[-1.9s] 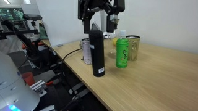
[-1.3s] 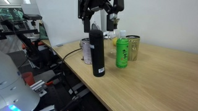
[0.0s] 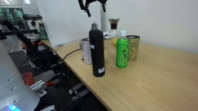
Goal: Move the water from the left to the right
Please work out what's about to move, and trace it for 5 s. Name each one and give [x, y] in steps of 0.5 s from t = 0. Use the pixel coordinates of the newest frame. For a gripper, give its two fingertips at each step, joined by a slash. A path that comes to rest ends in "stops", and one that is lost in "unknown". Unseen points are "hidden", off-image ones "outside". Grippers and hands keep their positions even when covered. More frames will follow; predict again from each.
clear plastic water bottle: hidden hidden hidden hidden hidden hidden hidden hidden hidden [97, 27] [102, 14]
gripper: [104, 12]/[90, 17] [96, 11]/[84, 15] [92, 18]/[81, 21] [100, 24]/[91, 27] [101, 29]/[91, 32] [98, 31]/[89, 33] [96, 34]/[90, 35] [95, 34]/[91, 34] [95, 31]/[91, 32] [98, 20]/[94, 21] [102, 6]/[98, 7]

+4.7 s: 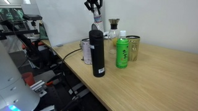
clear plastic water bottle: [98, 21] [105, 7] [119, 3] [132, 0] [149, 4] [147, 13] [141, 22] [138, 33] [136, 46] [129, 57] [125, 60]
gripper: [100, 14]/[95, 15] outside outside outside outside outside/[136, 1] outside/[135, 0] [134, 21]/[134, 22] [133, 34]/[136, 33] [124, 46]/[129, 45] [121, 49]/[126, 47]

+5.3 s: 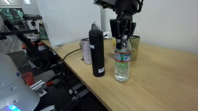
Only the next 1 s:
gripper: [119, 49]/[124, 48] [115, 46]/[126, 44] [115, 33]/[127, 32]

